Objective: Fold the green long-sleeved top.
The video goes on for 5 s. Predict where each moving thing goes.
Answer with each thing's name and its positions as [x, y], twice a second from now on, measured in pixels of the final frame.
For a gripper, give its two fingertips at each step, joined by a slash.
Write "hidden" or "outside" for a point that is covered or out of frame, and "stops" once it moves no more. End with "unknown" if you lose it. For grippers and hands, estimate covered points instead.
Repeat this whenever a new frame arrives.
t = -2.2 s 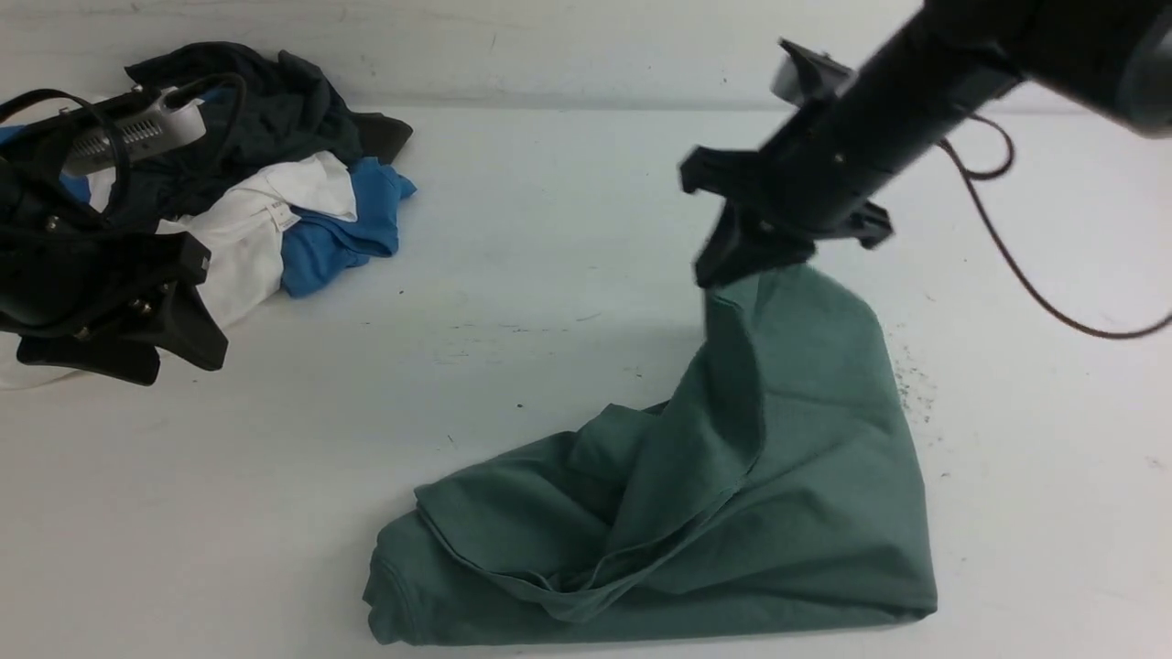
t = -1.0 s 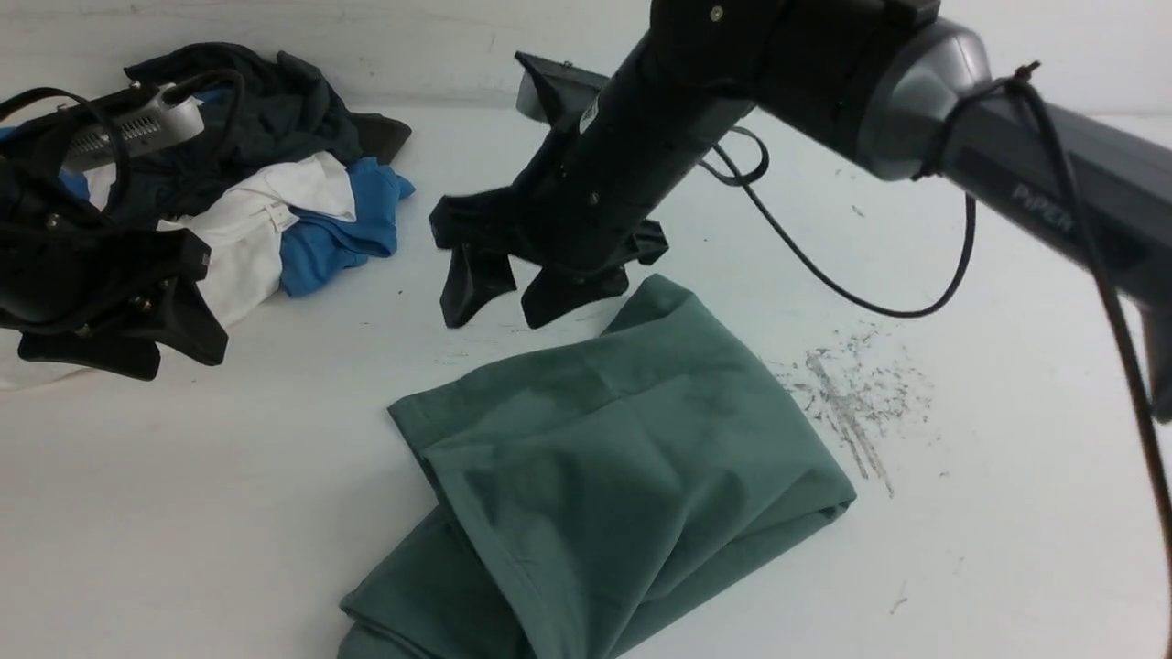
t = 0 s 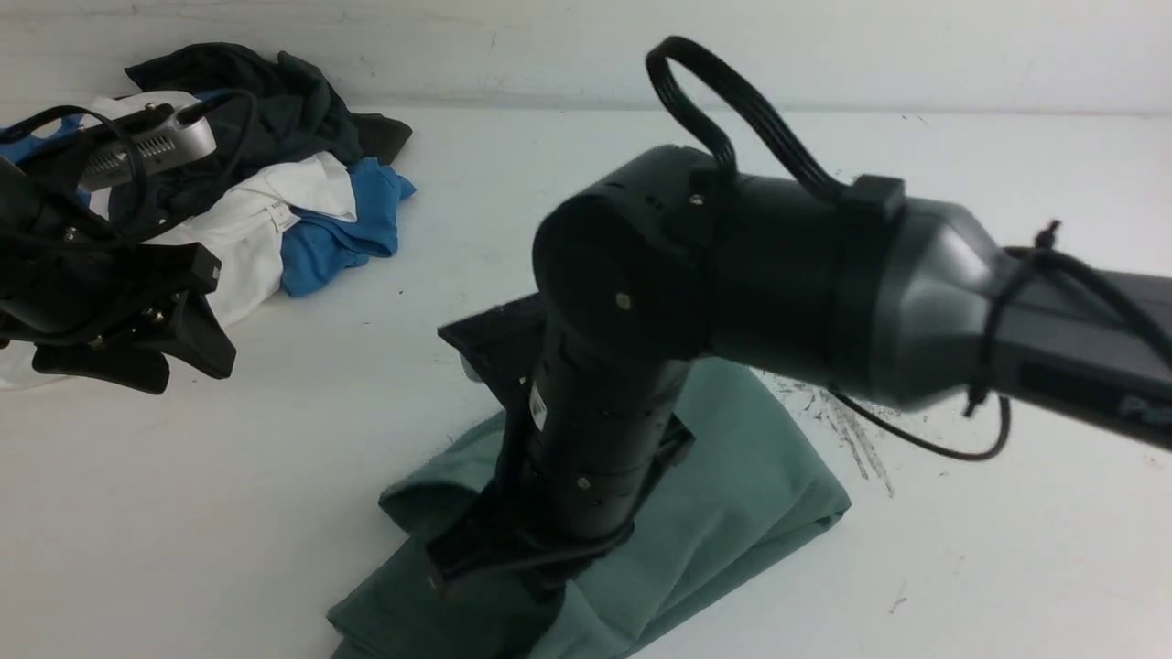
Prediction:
green long-sleeved top: [608, 507] [601, 524] [607, 524] [613, 524] [619, 524] [672, 530] [725, 537] [778, 544] [778, 544] [778, 544] [732, 546]
robot's left gripper: [170, 377]/[226, 365] [170, 377]/[226, 365] [170, 375]/[226, 363] [171, 375]/[226, 363] [192, 362]/[246, 347] [202, 314]/[250, 299] [324, 333]/[361, 322] [456, 456]/[500, 456] outside outside outside
robot's right gripper: [529, 577]/[532, 575] outside [661, 550]/[730, 513] [749, 494]/[814, 488] [797, 516]/[807, 515] [1018, 565]/[1023, 566] [979, 601]/[1014, 605] [1017, 500]/[1094, 499] [1085, 541]/[1161, 536] [1093, 537]/[1148, 533] [1094, 536]/[1143, 533]

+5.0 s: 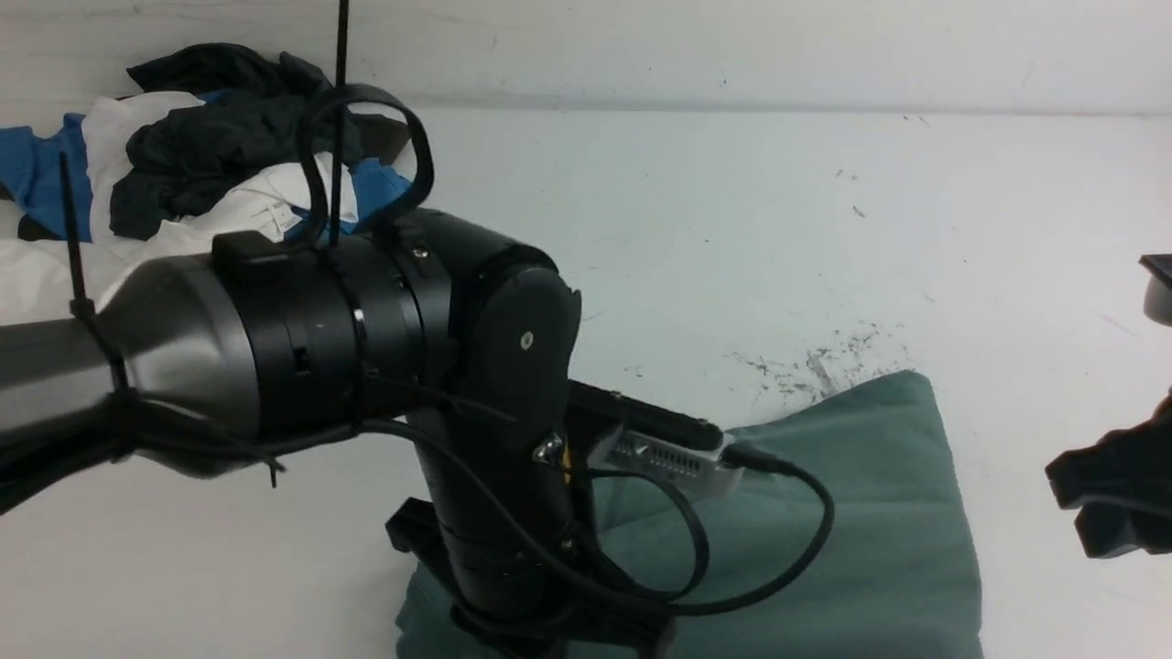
green long-sleeved top: [732, 546] [692, 550] [687, 553] [687, 553] [675, 547] [616, 523] [569, 527] [569, 527] [569, 527] [569, 527] [582, 525]
robot's left gripper: outside [456, 657]/outside [443, 448]/[505, 456] [512, 499]/[565, 503] [560, 499]/[562, 499] [460, 402]/[460, 402] [403, 403]/[417, 404] [476, 409]/[480, 410] [443, 577]/[443, 577] [357, 446]/[357, 446] [307, 578]/[307, 578]
robot's right gripper: [1094, 536]/[1143, 533] [1092, 536]/[1141, 533] [1085, 531]/[1134, 528] [1080, 528]/[1128, 525] [1073, 529]/[1121, 527] [1072, 529]/[1120, 527] [1068, 520]/[1115, 517] [953, 532]/[970, 529] [804, 630]/[804, 630] [833, 553]/[833, 553] [845, 542]/[845, 542]

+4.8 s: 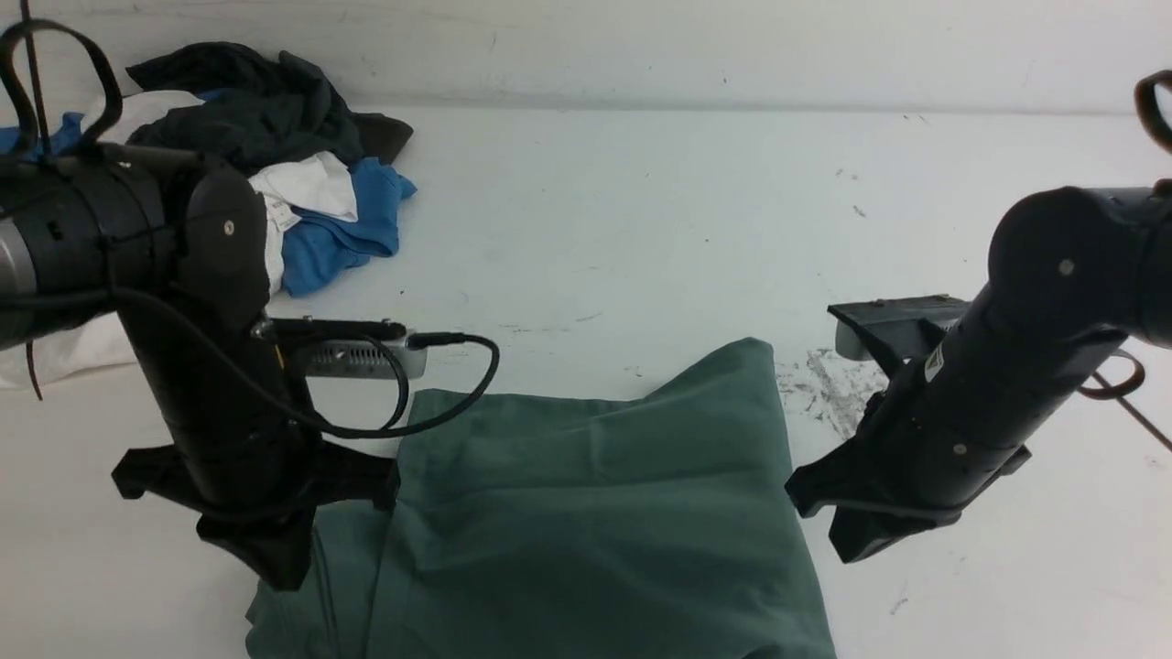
green long-sleeved top: [569, 527] [601, 522] [656, 502] [678, 494] stops
robot's left gripper: [295, 572]/[295, 572] [374, 575]/[375, 575] [431, 343]/[431, 343] [396, 283]/[396, 283] [398, 285]/[398, 285] [397, 285]/[397, 285] [382, 219]/[382, 219] [311, 426]/[311, 426] [291, 525]/[291, 525] [256, 590]/[256, 590] [82, 640]/[83, 640]
robot's right gripper: [842, 542]/[842, 542] [901, 523]/[901, 523] [1131, 395]/[1131, 395] outside outside outside outside stops

